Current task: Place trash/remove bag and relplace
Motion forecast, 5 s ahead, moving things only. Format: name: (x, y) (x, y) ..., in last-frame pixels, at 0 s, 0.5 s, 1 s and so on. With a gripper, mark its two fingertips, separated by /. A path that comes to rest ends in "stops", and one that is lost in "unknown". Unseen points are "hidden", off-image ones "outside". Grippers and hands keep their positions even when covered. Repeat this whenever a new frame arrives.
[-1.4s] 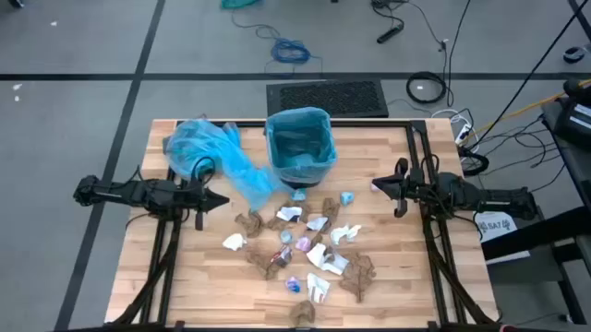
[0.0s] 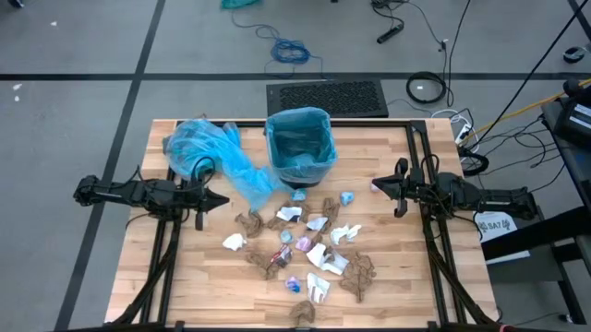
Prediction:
robot's left gripper: (230, 201)/(230, 201) (230, 201)/(230, 201) (230, 201)/(230, 201) (230, 201)/(230, 201) (230, 201)/(230, 201) (230, 200)/(230, 200) (230, 200)/(230, 201) (228, 194)/(228, 195) (204, 175)/(204, 176) (206, 187)/(206, 188) (219, 215)/(219, 216)

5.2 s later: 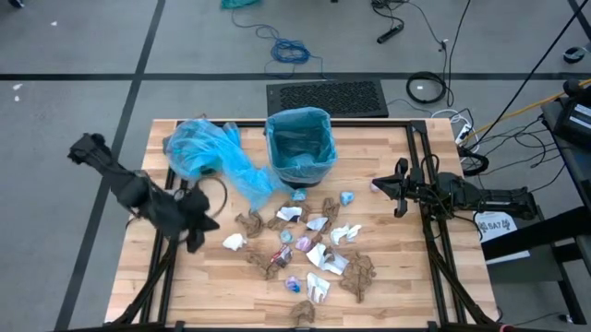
small crumpled white paper: (235, 242) (235, 242) (235, 242) hidden hidden hidden hidden (280, 160) (308, 153) (314, 152) (315, 151)
robot's left gripper: (221, 228)/(221, 229) (226, 245)/(228, 248) (232, 236)/(236, 244) (233, 234)/(237, 242) (239, 243)/(239, 244) (235, 233)/(236, 234) (255, 193)/(256, 193) (285, 156)/(285, 157) (295, 136)/(297, 140) stops

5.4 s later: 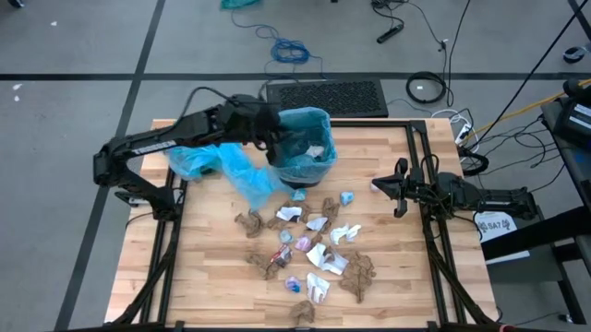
crumpled brown paper wad: (250, 223) (250, 223) (250, 223) (250, 223) (250, 223) (248, 221) (244, 217) (239, 213) (247, 188) (278, 149) (297, 136)
robot's left gripper: (290, 129)/(292, 134) (255, 135)/(256, 140) (232, 191)/(233, 196) (237, 212)/(239, 215) (240, 216)/(244, 222) (247, 218)/(254, 227) (249, 221)/(254, 231) (242, 226)/(242, 227) (242, 188)/(242, 188) (286, 147)/(287, 147) (307, 131)/(310, 138)

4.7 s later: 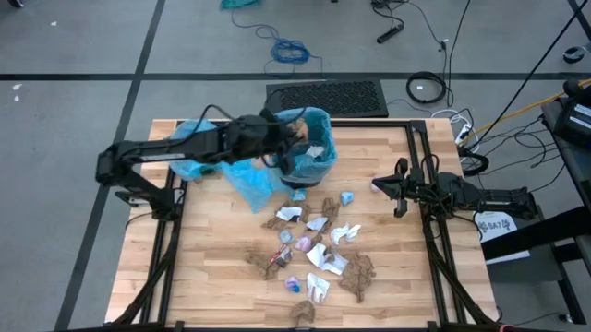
crumpled brown paper wad: (297, 133) (297, 140) (296, 147) stops
long crumpled brown paper: (264, 265) (264, 265) (264, 265) (264, 265) (264, 265) (264, 265) (267, 268) (273, 273) stops
robot's left gripper: (303, 136)/(303, 136) (305, 128)/(310, 138) (286, 148)/(293, 157) (263, 190)/(271, 199) (243, 238)/(252, 245) (246, 253)/(255, 259) (254, 258)/(262, 263) (261, 275)/(263, 277) (264, 277)/(264, 277) (270, 280)/(270, 280) (280, 278)/(283, 283)

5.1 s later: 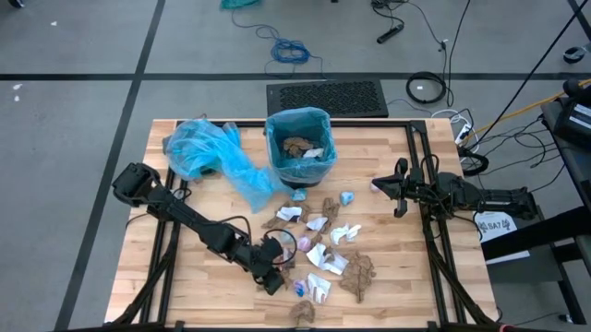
long crumpled brown paper: (275, 275) (275, 275) (270, 268) (264, 261) (255, 196) (281, 142) (307, 133) (313, 142) stops
robot's left gripper: (279, 278)/(284, 284) (267, 283)/(271, 291) (258, 281)/(261, 291) (244, 250)/(244, 251) (241, 198)/(241, 198) (274, 147)/(274, 147) (304, 129)/(307, 133) (289, 133)/(297, 137) (232, 163)/(242, 169) (227, 205)/(236, 210) (225, 233)/(231, 240)

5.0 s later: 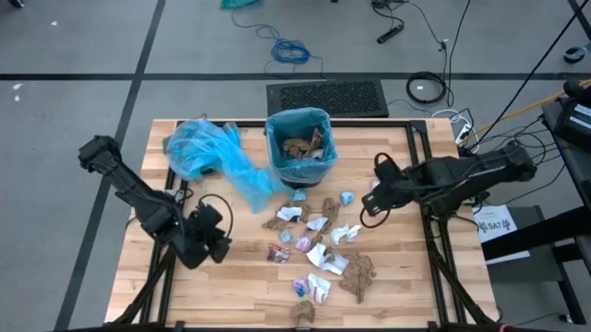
pale pink paper ball: (377, 185) (377, 185) (377, 185) (377, 186) (379, 189) hidden hidden hidden (296, 156) stops
robot's left gripper: (225, 233)/(231, 240) (227, 230)/(233, 237) (229, 224)/(236, 229) (234, 219)/(241, 223) (233, 222)/(241, 226) (234, 229)/(239, 237) (240, 222)/(245, 231) (243, 224)/(248, 233) (242, 224)/(247, 233) (242, 226)/(247, 235) (242, 230)/(246, 239)
robot's right gripper: (375, 191)/(375, 191) (382, 177)/(382, 177) (380, 178)/(384, 178) (375, 186)/(384, 184) (377, 192)/(377, 192) (368, 162)/(368, 162) (314, 135)/(314, 135) (299, 136)/(305, 132) (325, 140)/(332, 134) (354, 200)/(362, 195) (345, 232)/(353, 229)

